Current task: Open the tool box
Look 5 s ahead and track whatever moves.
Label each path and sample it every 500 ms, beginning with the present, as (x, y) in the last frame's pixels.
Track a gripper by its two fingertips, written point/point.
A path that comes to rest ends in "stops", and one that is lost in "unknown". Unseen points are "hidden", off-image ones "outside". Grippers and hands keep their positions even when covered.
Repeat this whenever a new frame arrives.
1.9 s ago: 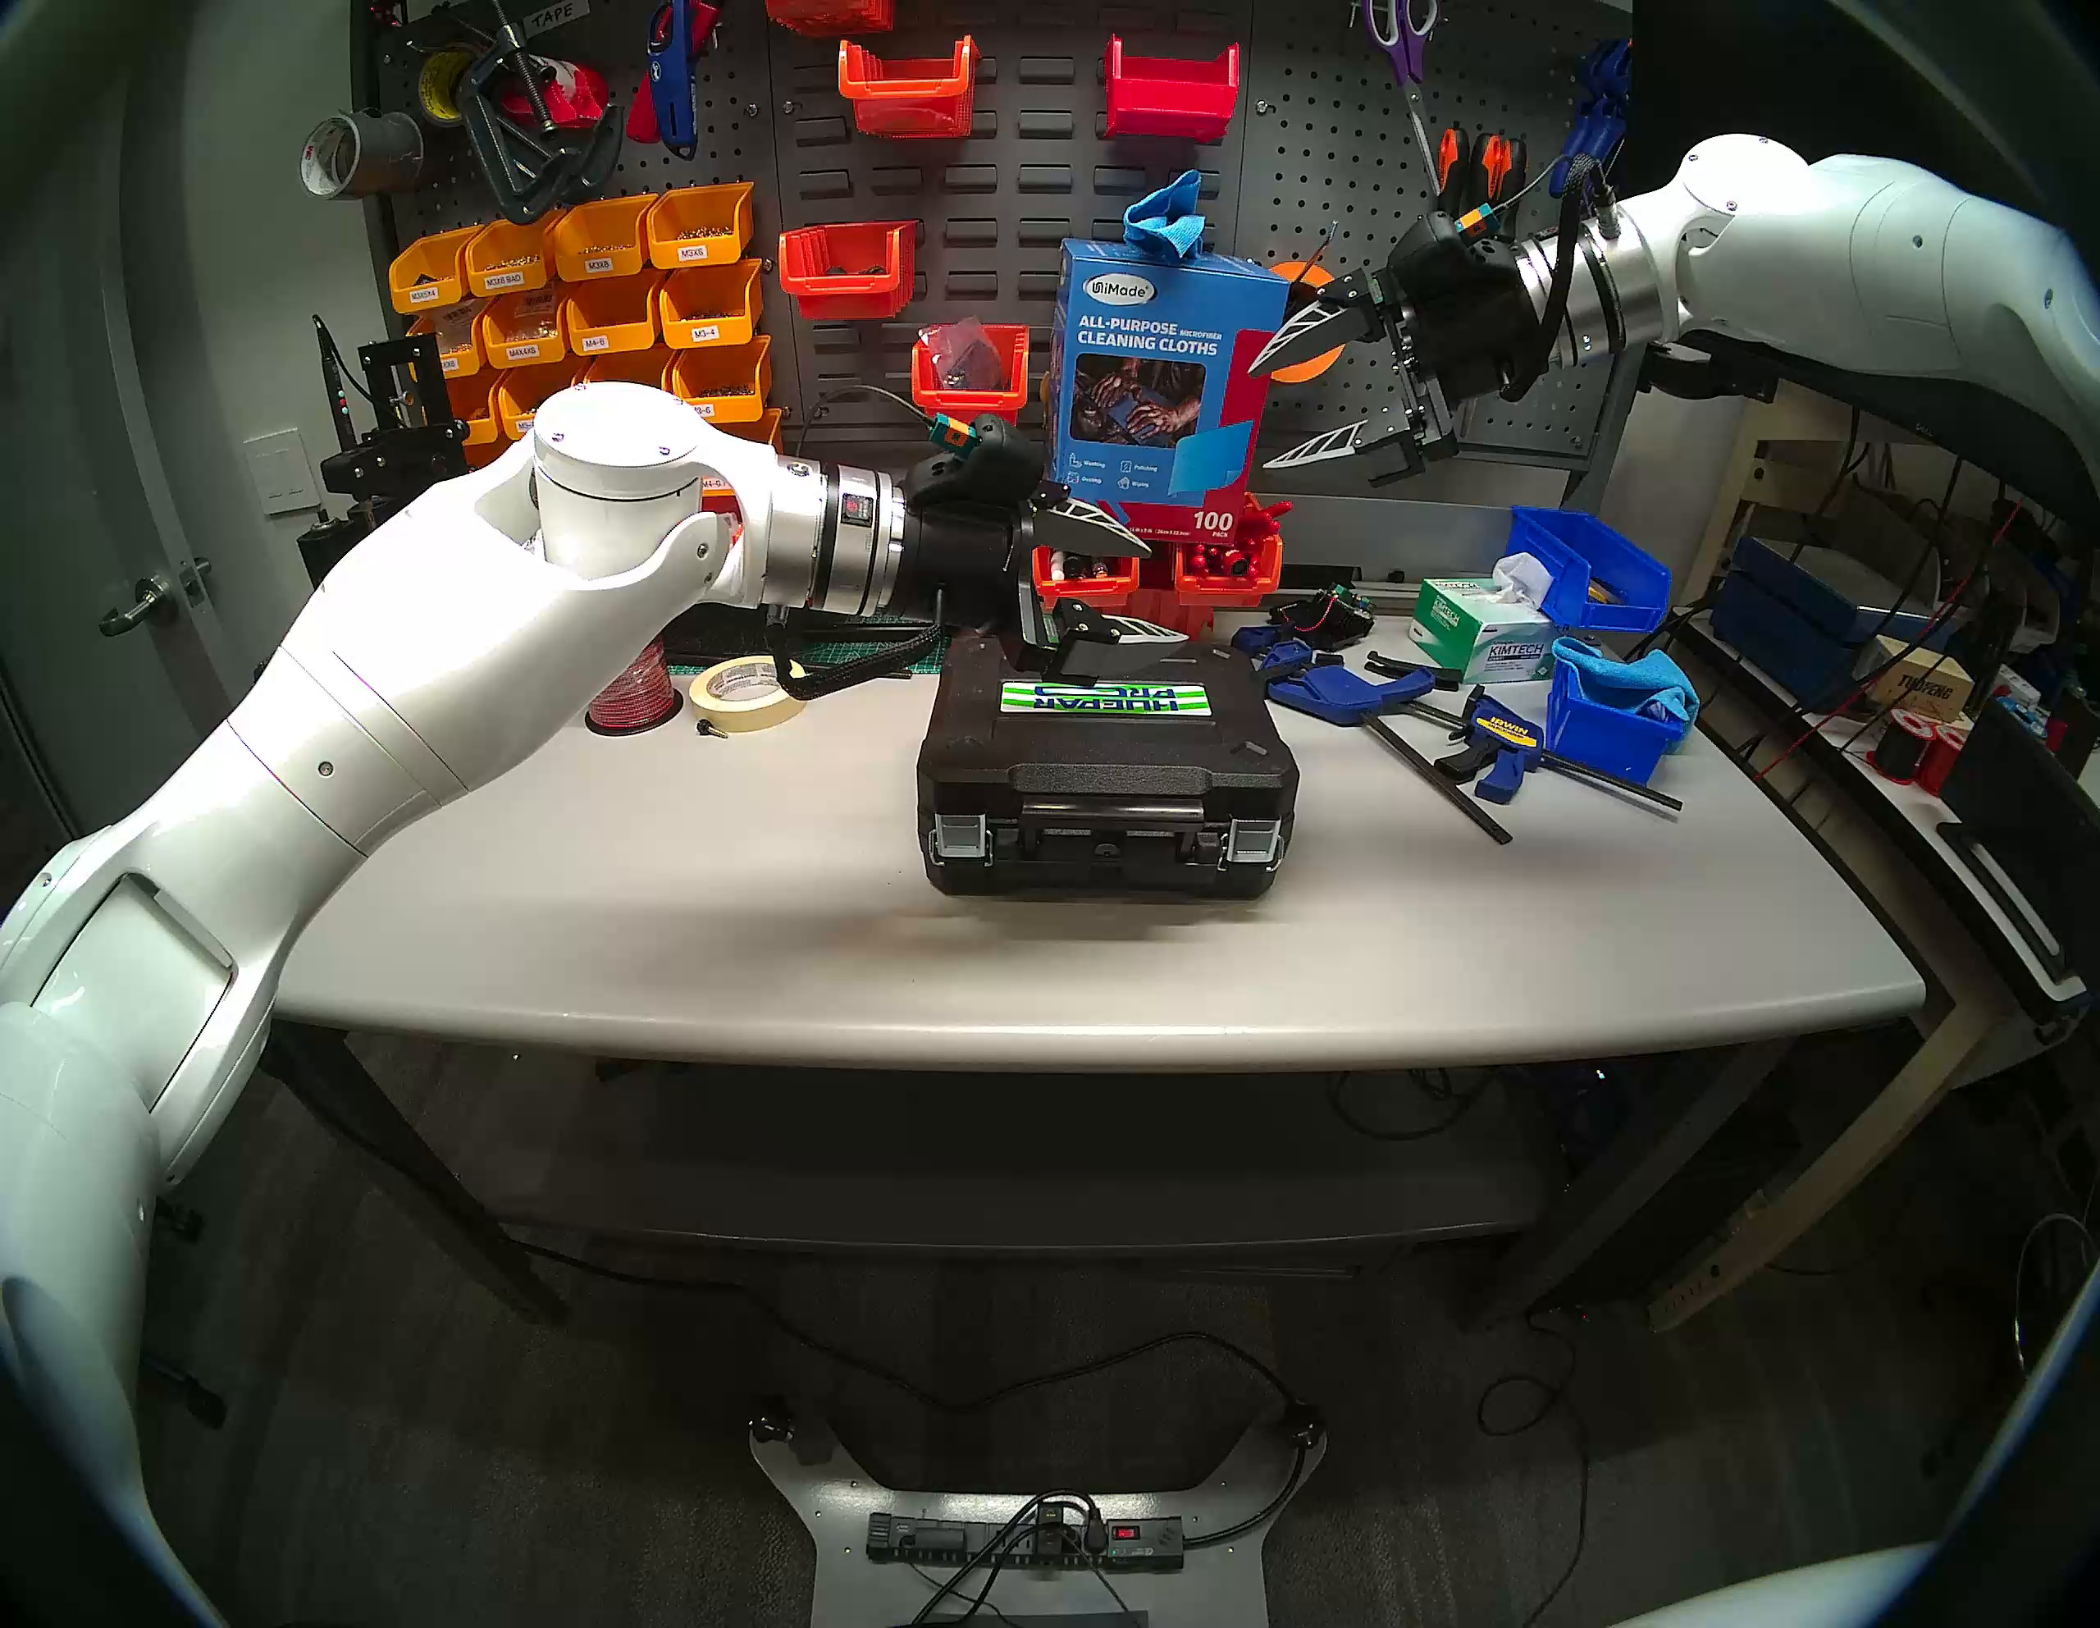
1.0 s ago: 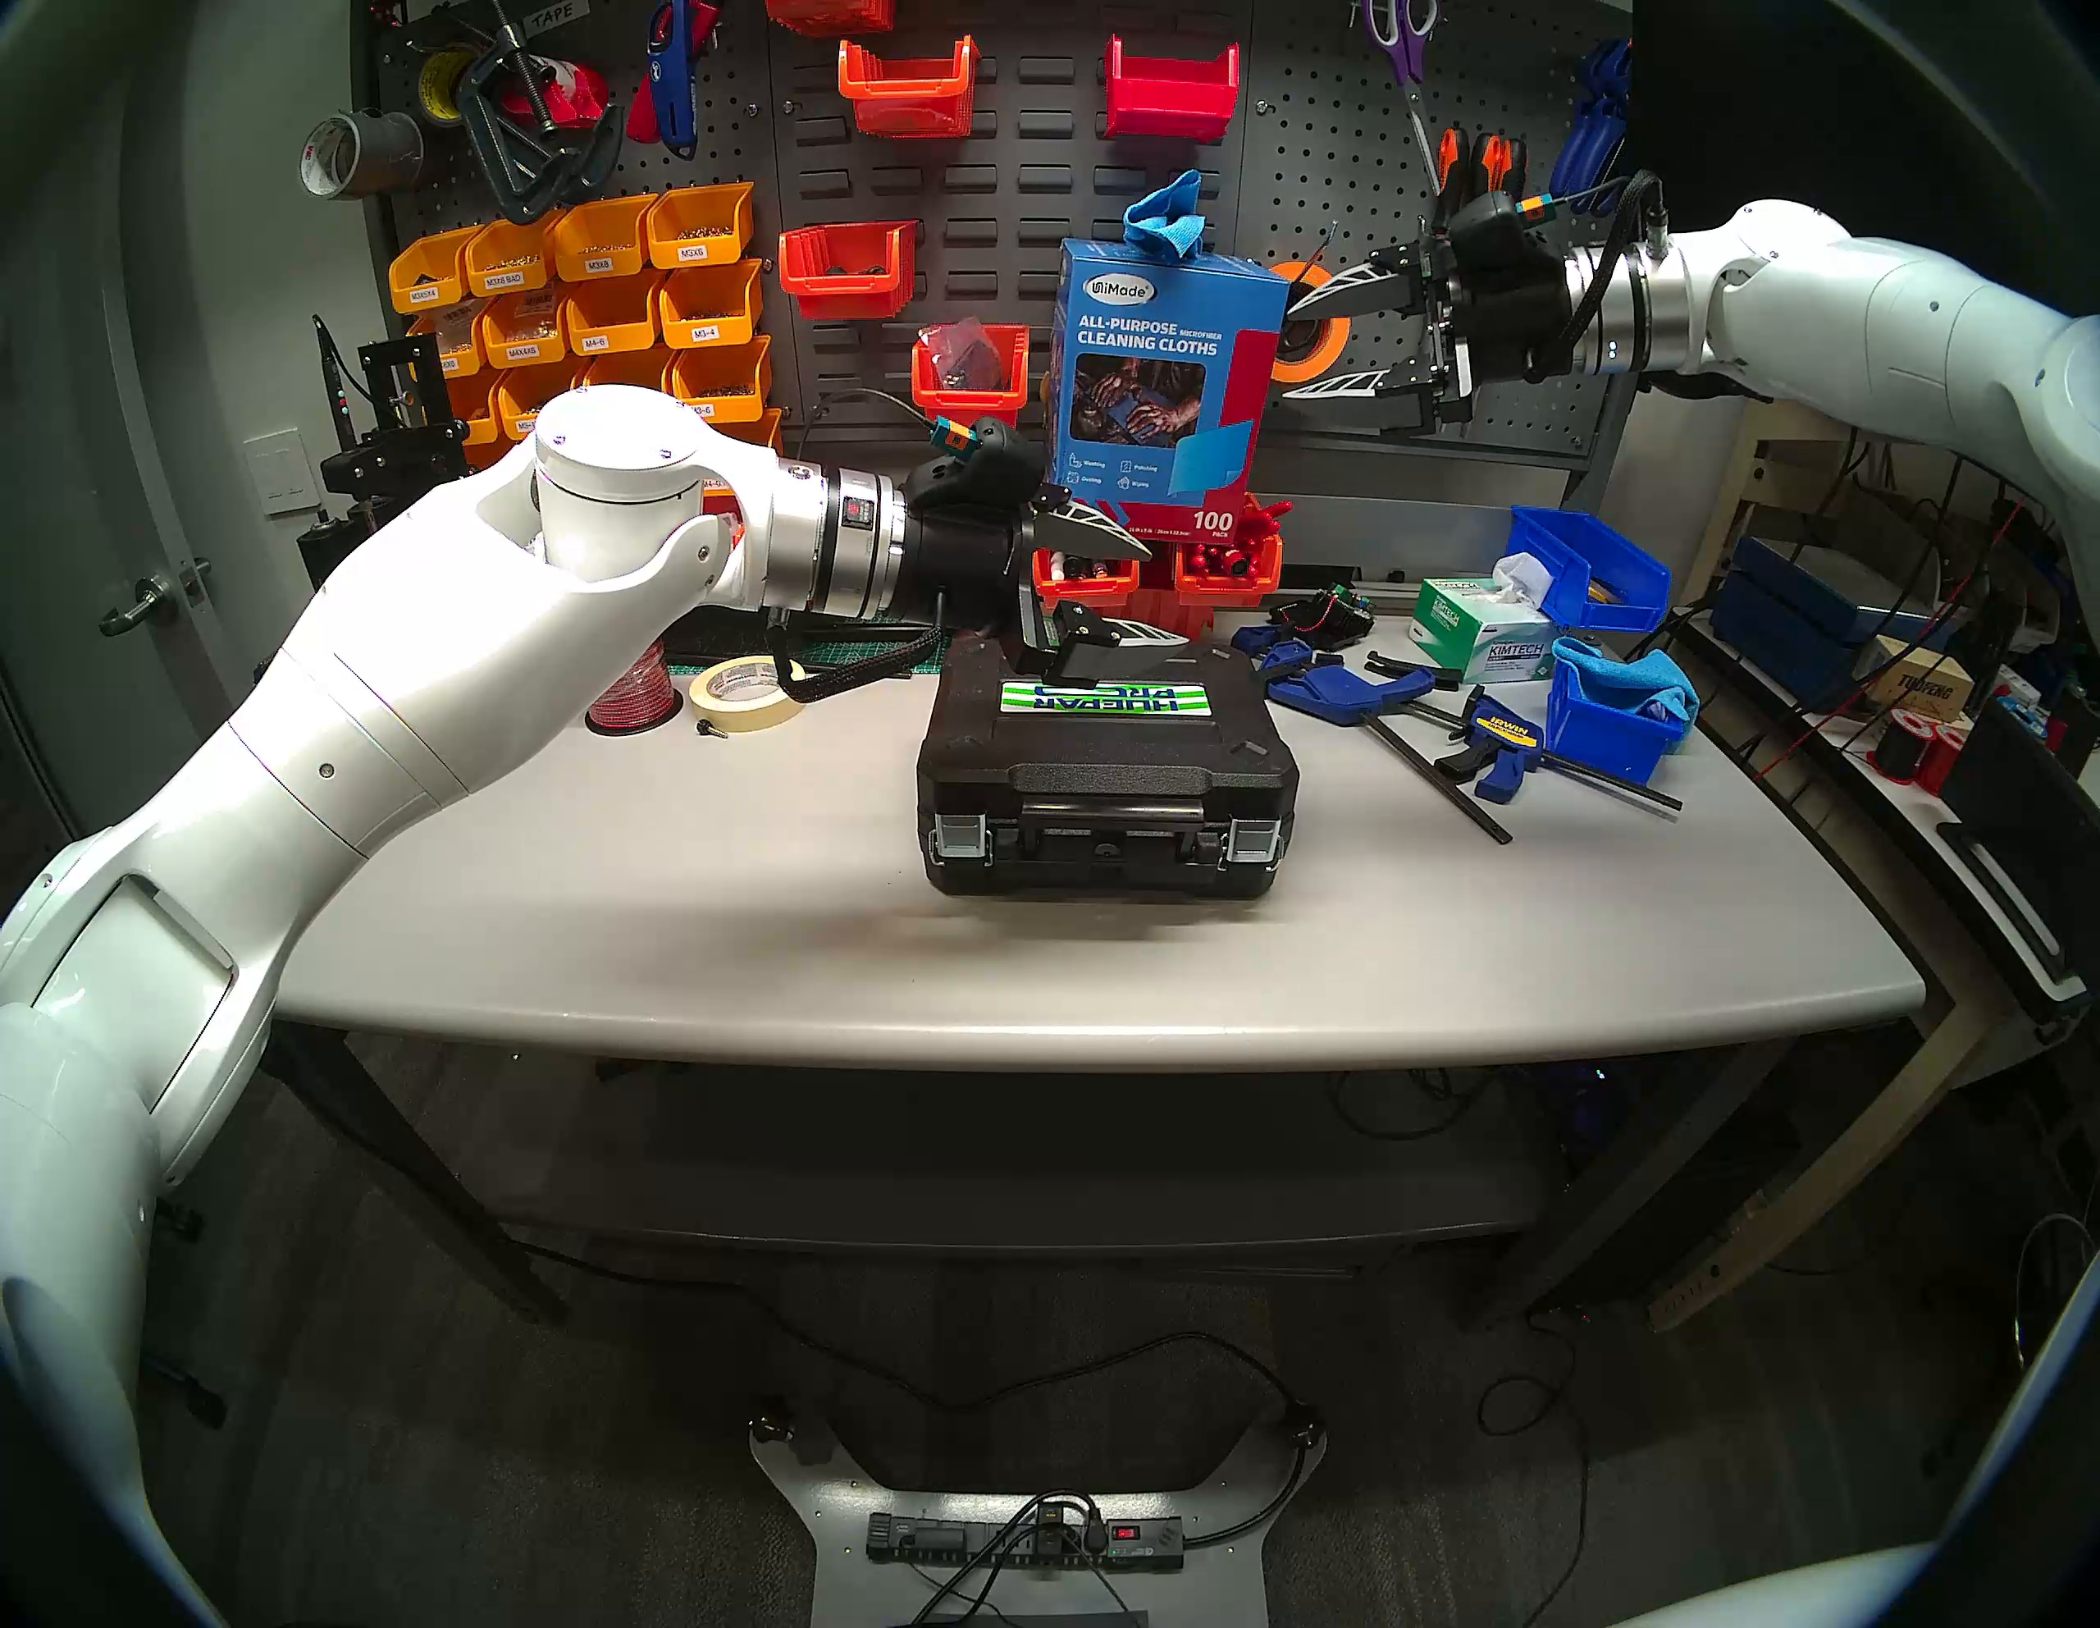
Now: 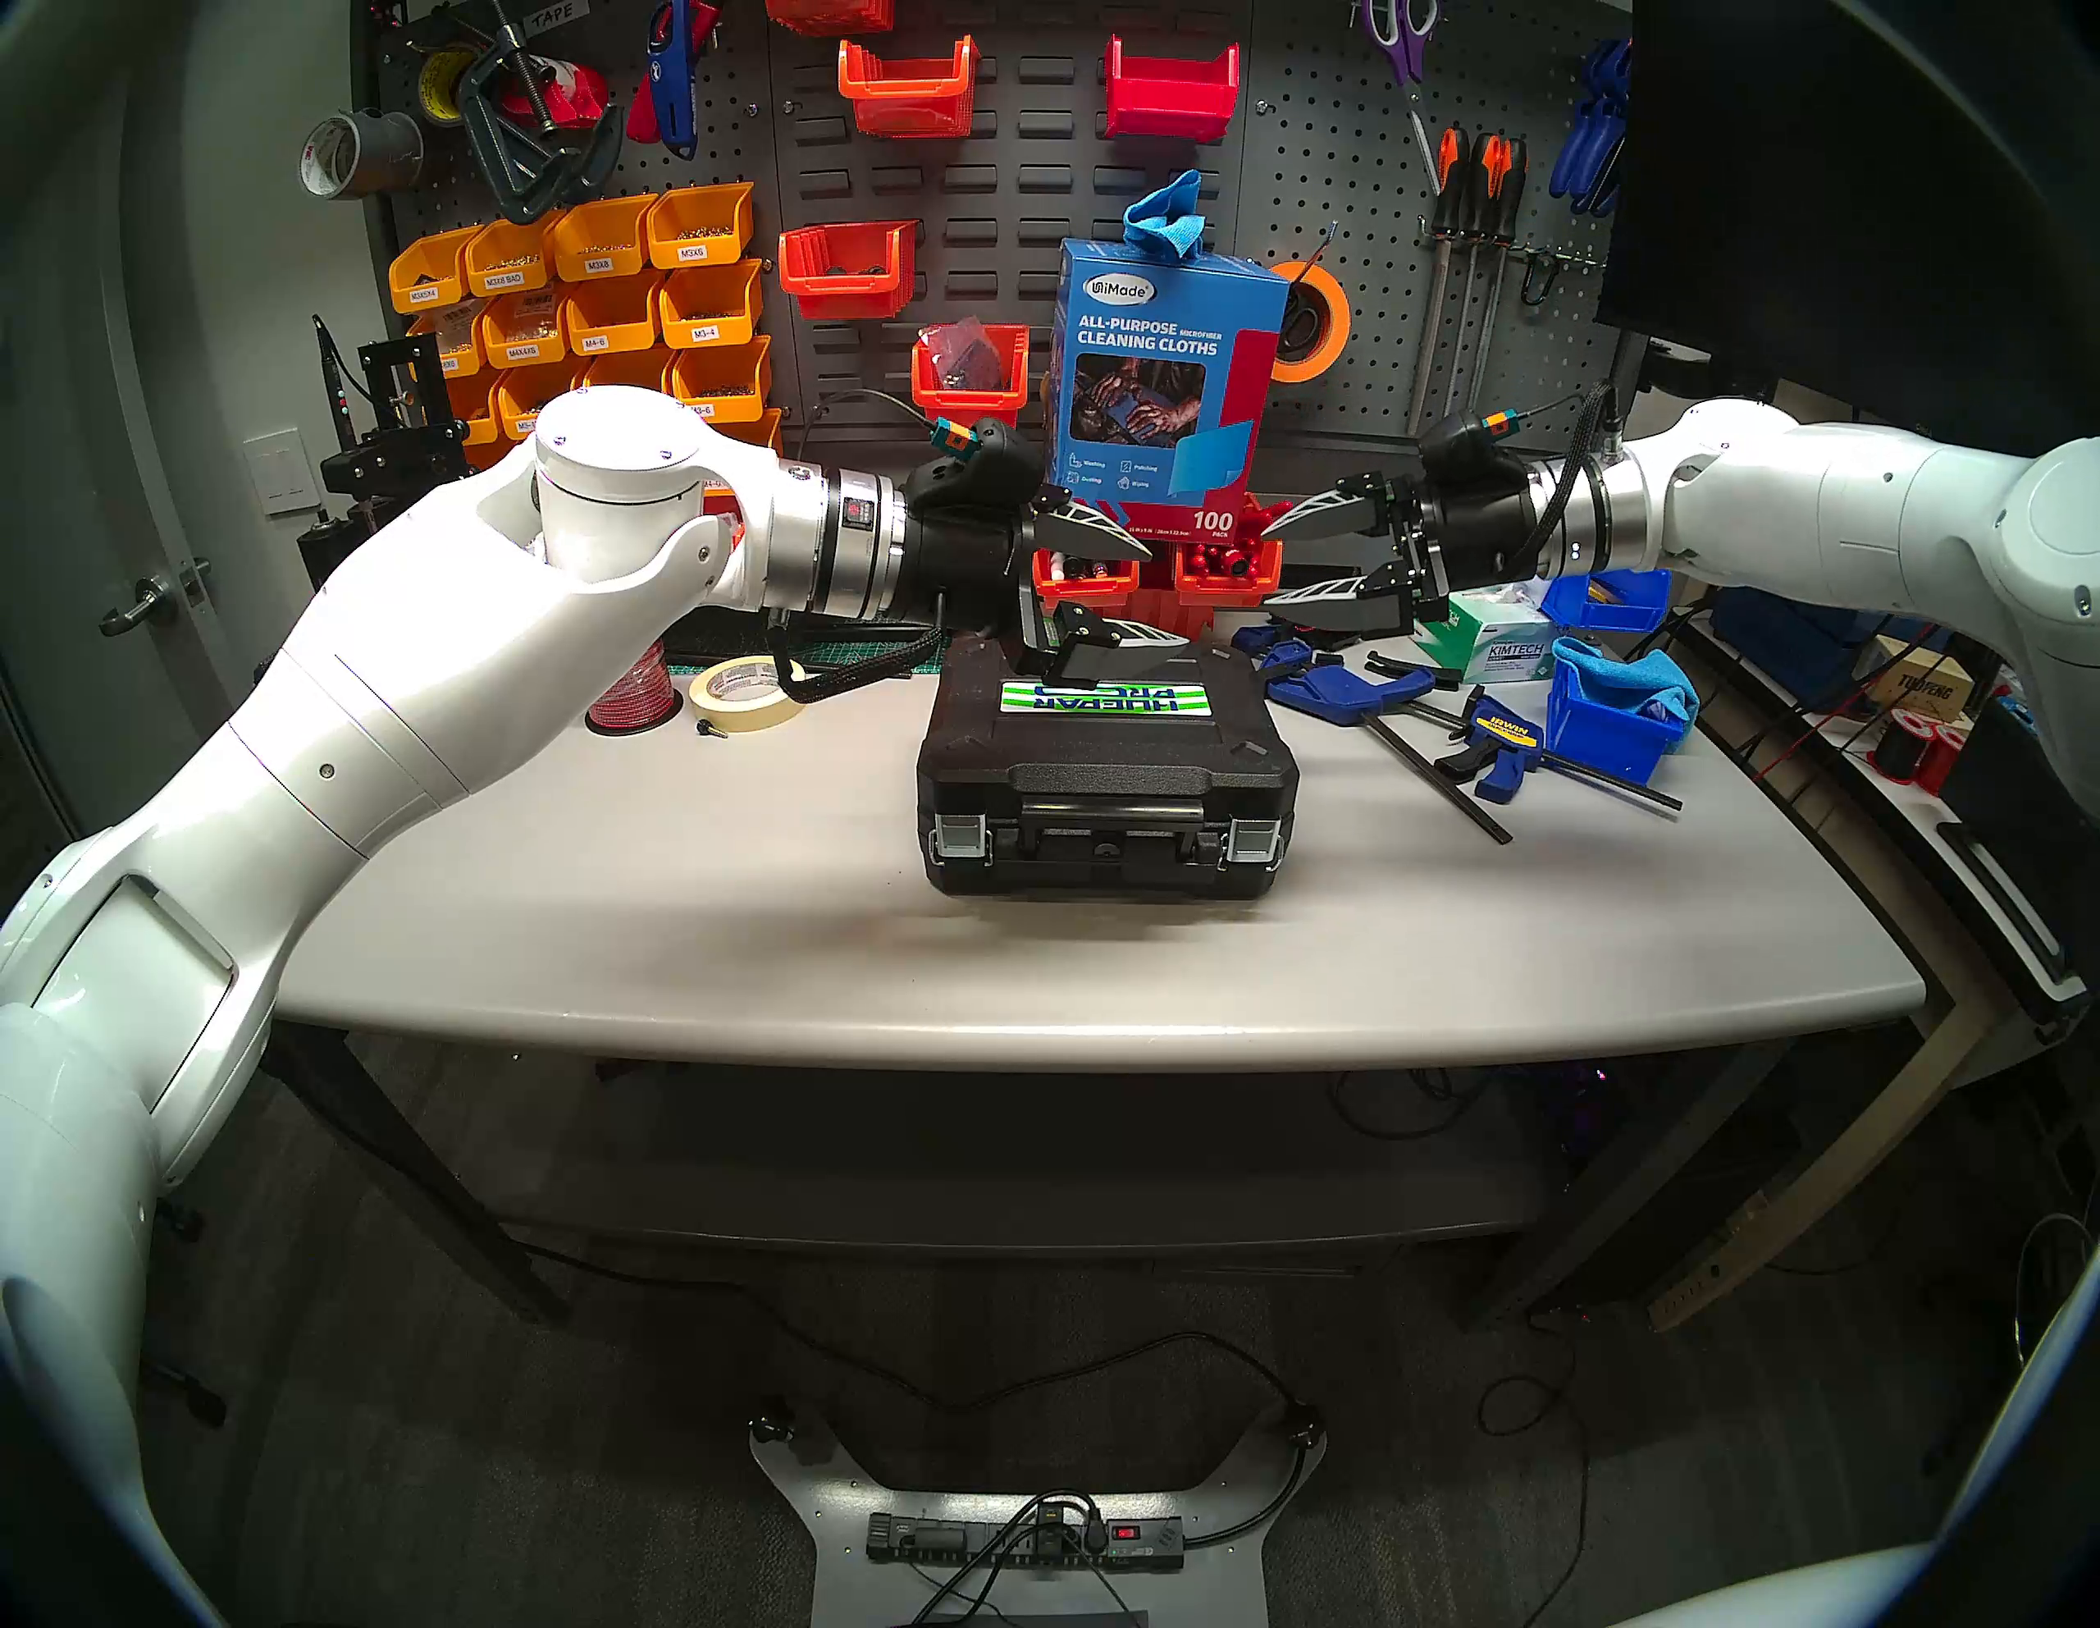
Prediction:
robot's left gripper: (1096, 536)/(1126, 622) (1096, 536)/(1126, 622) (1096, 536)/(1126, 622) (1097, 536)/(1126, 622) (1097, 536)/(1126, 623) (1097, 536)/(1126, 623) (1097, 536)/(1126, 623) (1097, 537)/(1126, 623) (1097, 537)/(1126, 623) (1097, 537)/(1126, 623) (1121, 615)/(1123, 724)
robot's right gripper: (1329, 521)/(1338, 585) (1298, 586)/(1314, 648) (1272, 628)/(1291, 690) (1246, 670)/(1267, 732) (1234, 690)/(1254, 751) (1233, 686)/(1250, 742) stops

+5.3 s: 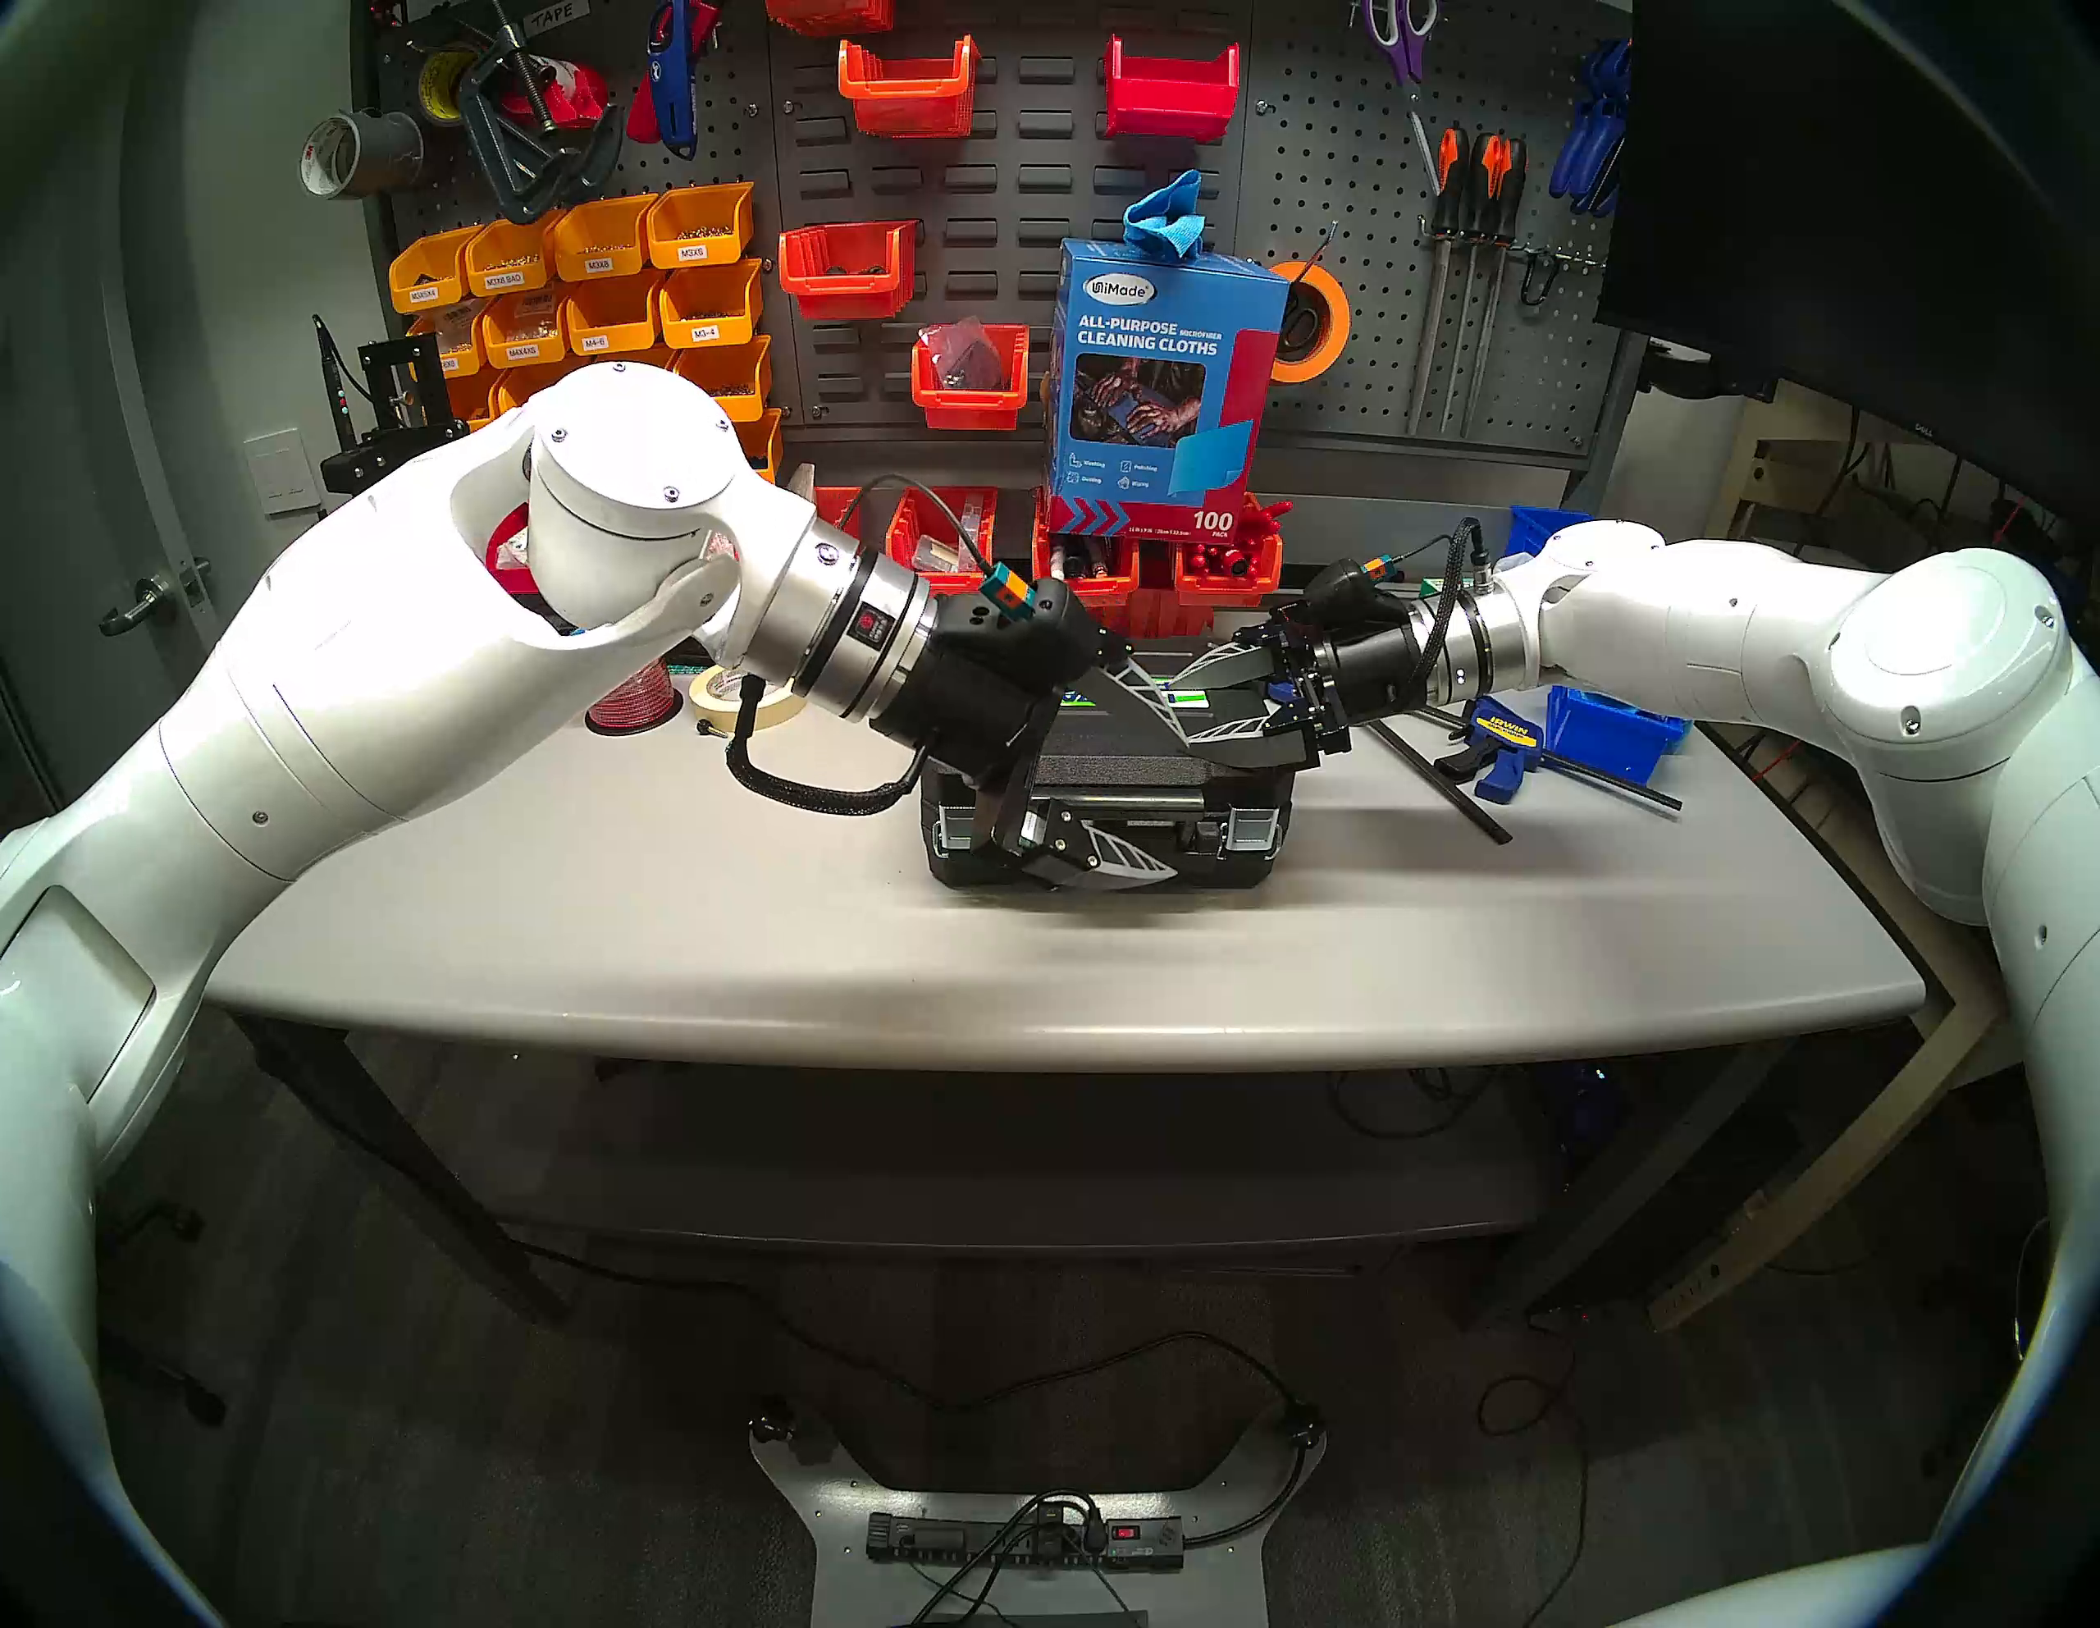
robot's left gripper: (1135, 702)/(1116, 823) (1098, 691)/(1074, 815) (1002, 699)/(975, 818) (962, 690)/(939, 807) (960, 732)/(929, 850) (926, 754)/(892, 867) (936, 761)/(898, 870) (949, 761)/(914, 870) (945, 779)/(908, 887) (945, 746)/(908, 854) (949, 766)/(911, 873)

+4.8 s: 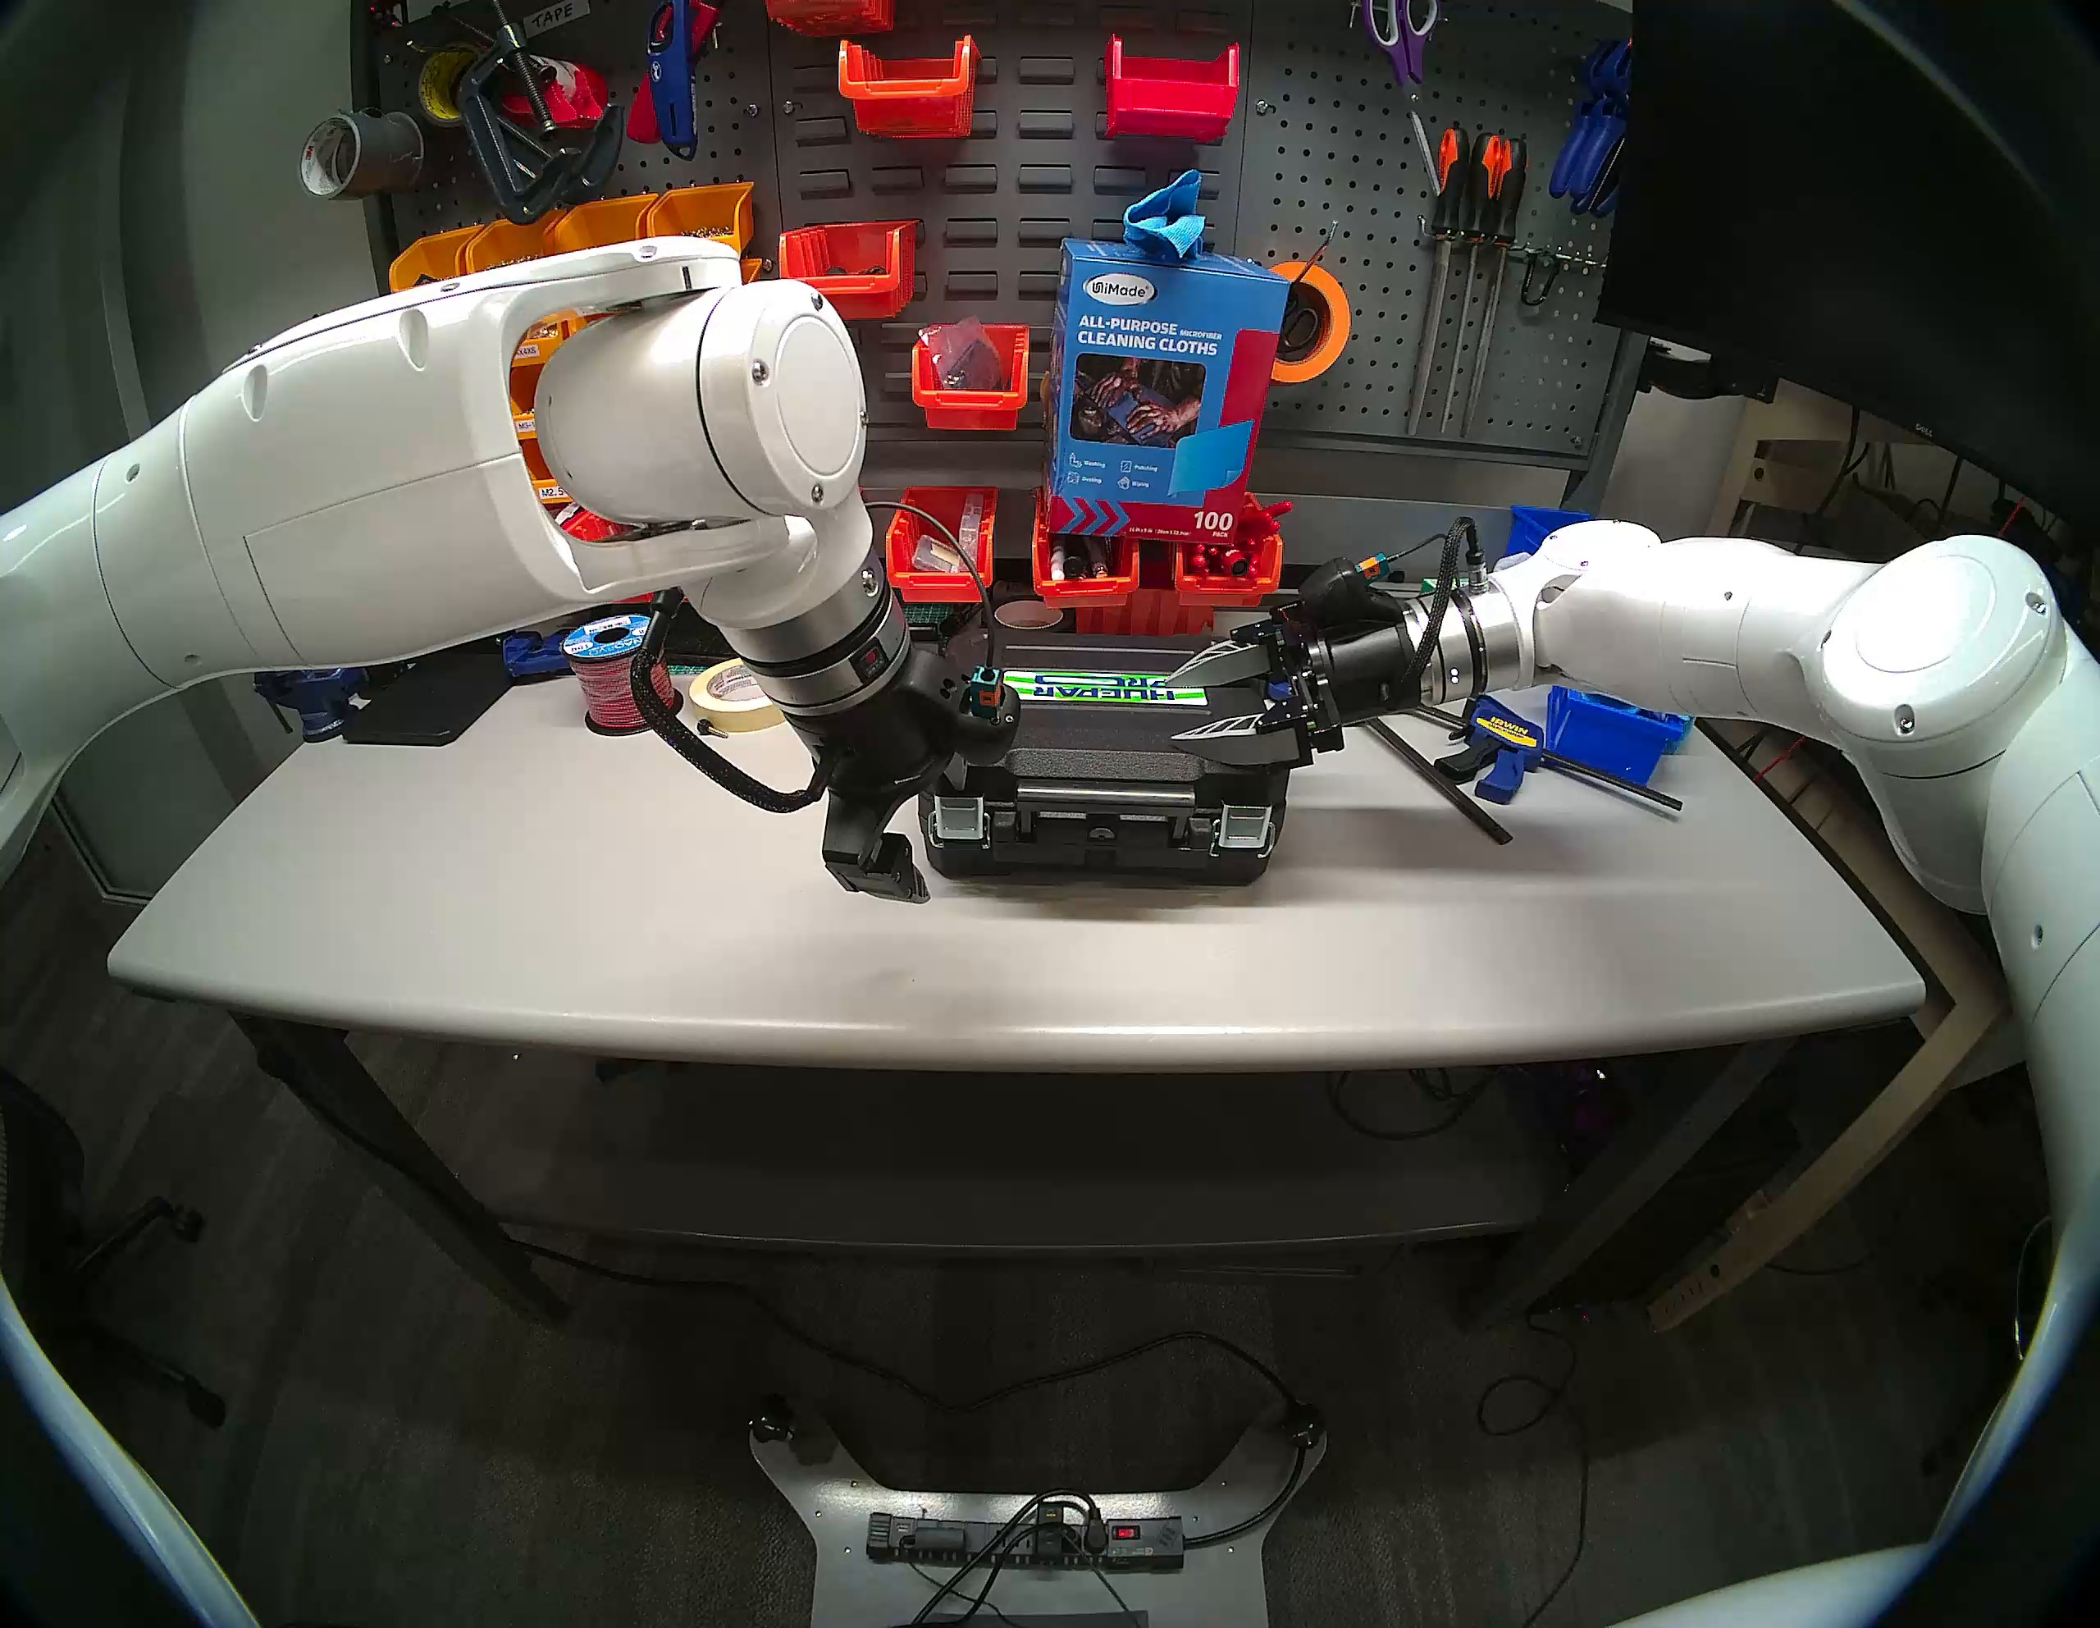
robot's left gripper: (946, 743)/(909, 851) (952, 817)/(912, 923) (959, 809)/(921, 913) (1030, 720)/(994, 831) (1041, 584)/(1035, 684) (1046, 586)/(1057, 675) (1007, 641)/(1029, 722) (991, 635)/(1021, 707) (1012, 664)/(1041, 727) (1025, 668)/(1055, 731) (1025, 666)/(1058, 726)

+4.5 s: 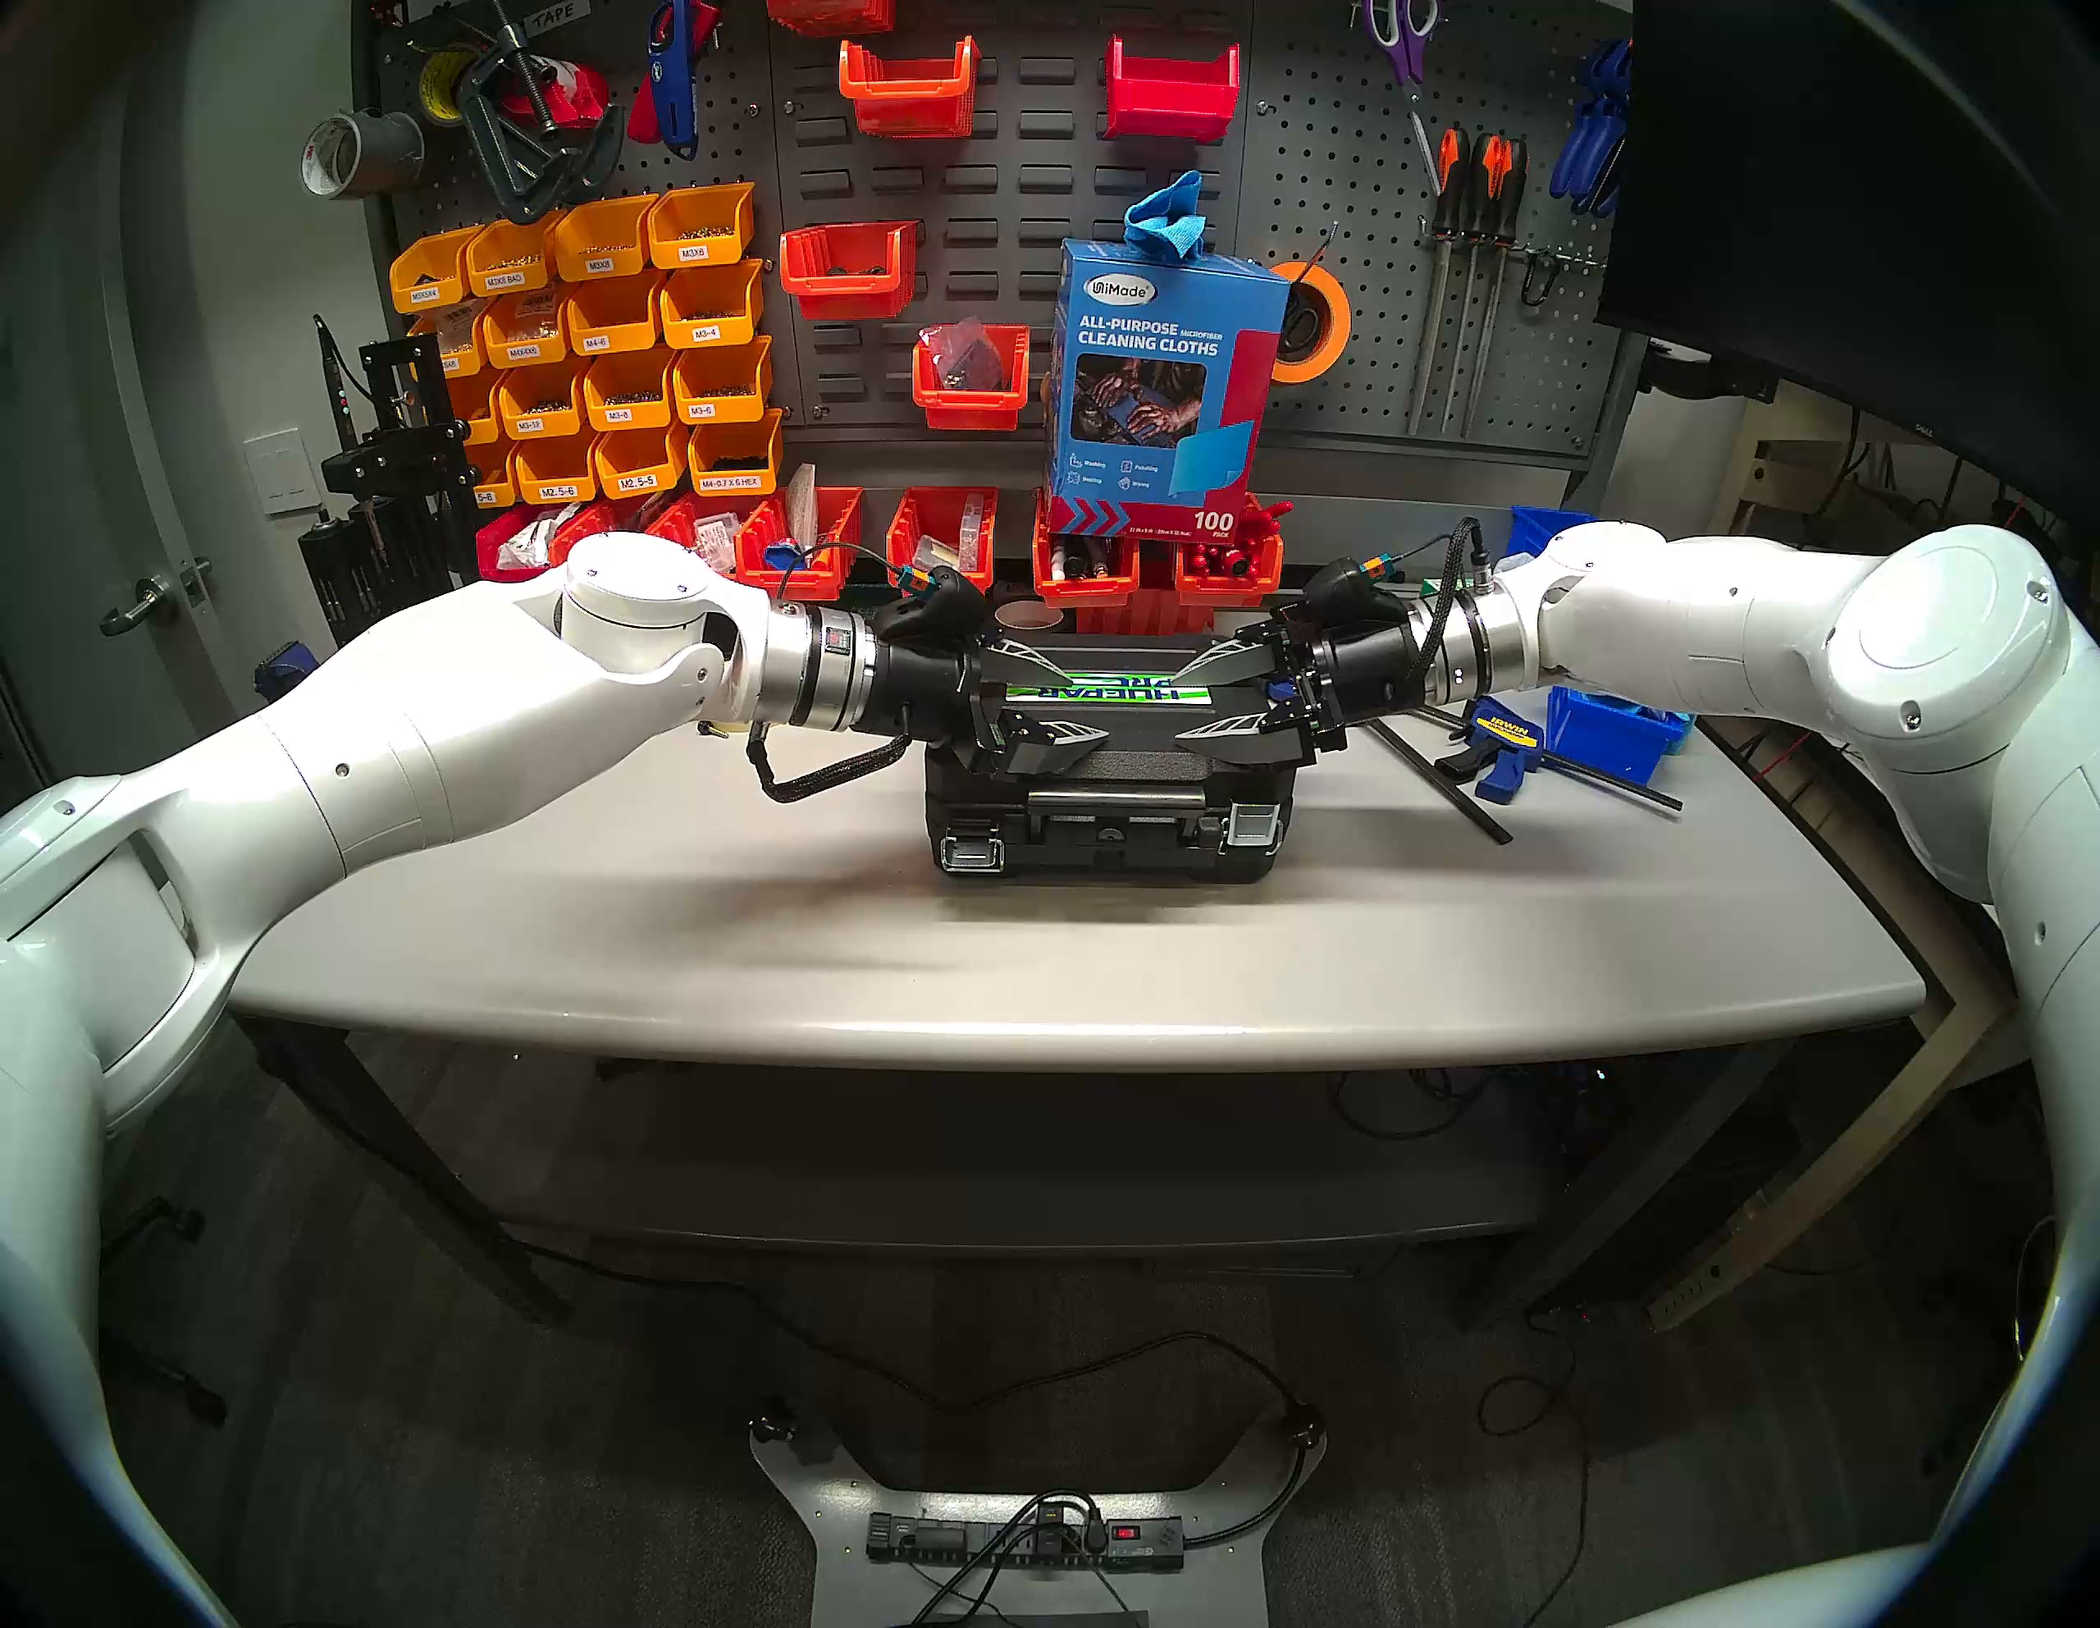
robot's right gripper: (1228, 676)/(1240, 732) (1230, 675)/(1241, 731) (1228, 674)/(1240, 731) (1226, 674)/(1237, 731) (1226, 674)/(1237, 731) (1264, 668)/(1271, 725) (1320, 644)/(1322, 706) (1319, 643)/(1335, 717) (1332, 670)/(1366, 749) (1332, 683)/(1389, 765) (1338, 758)/(1418, 837)

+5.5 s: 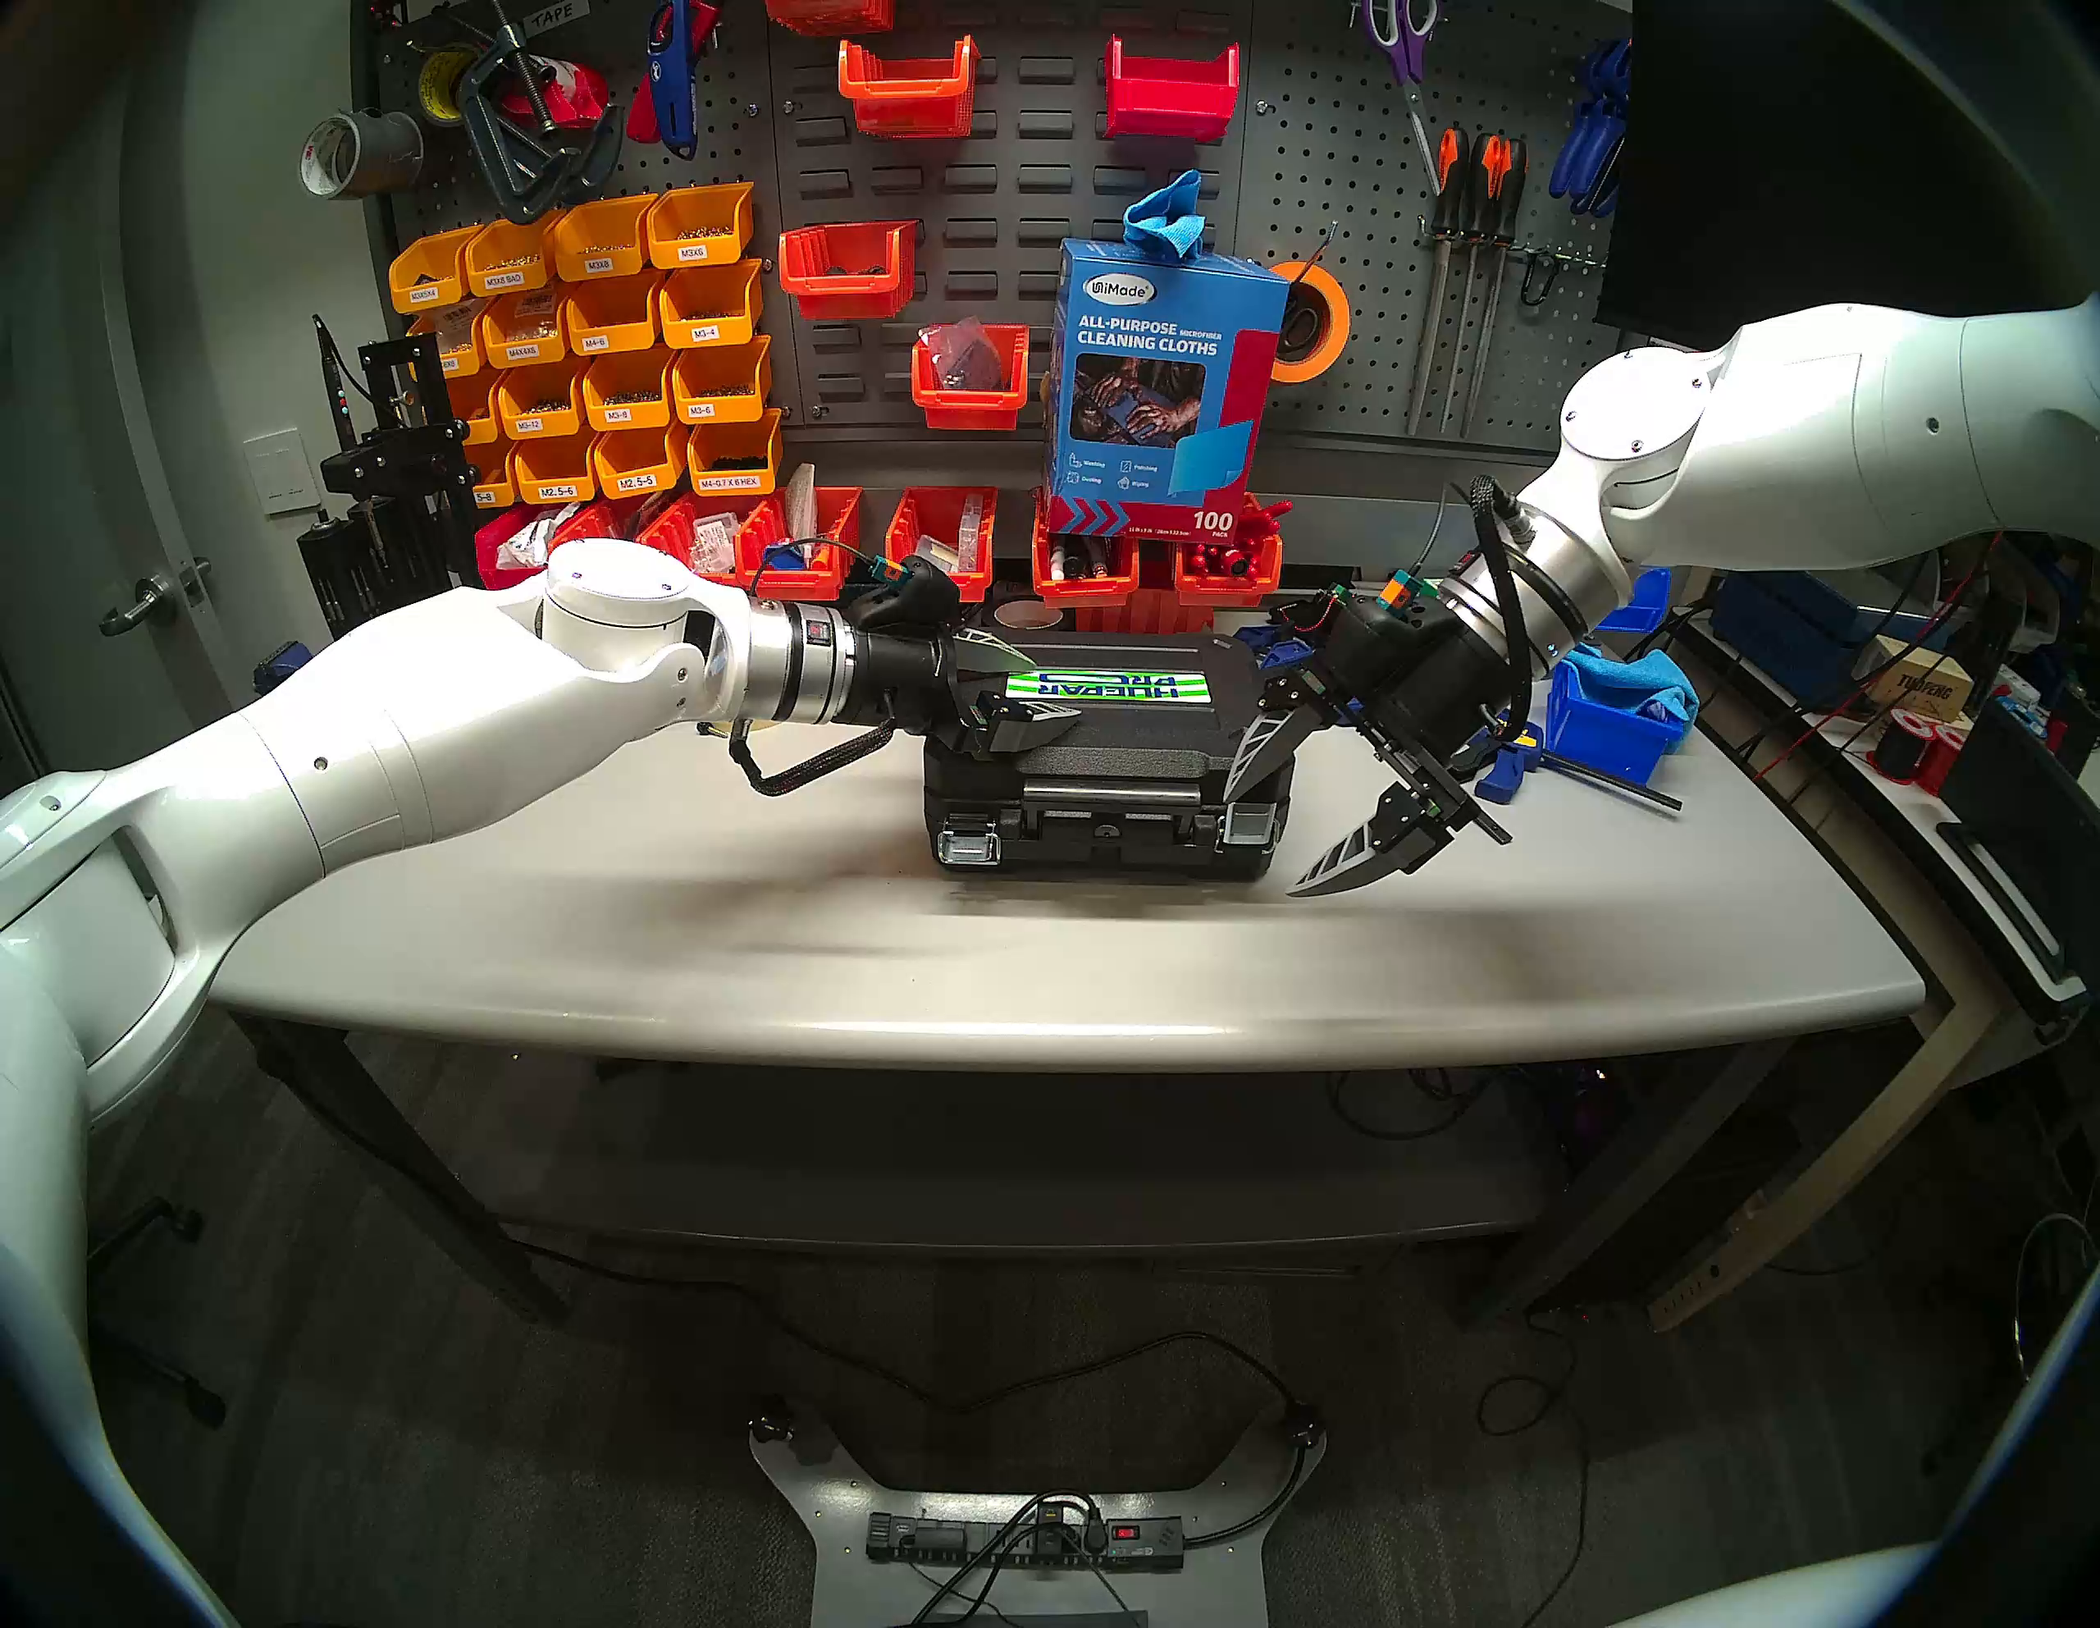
robot's right gripper: (1283, 759)/(1348, 843) (1291, 779)/(1353, 863) (1289, 748)/(1345, 833) (1300, 748)/(1360, 833) (1294, 753)/(1351, 838) (1270, 757)/(1326, 841) (1263, 775)/(1317, 860) (1270, 792)/(1318, 879) (1274, 794)/(1316, 882) (1288, 786)/(1342, 867) (1269, 717)/(1321, 796)

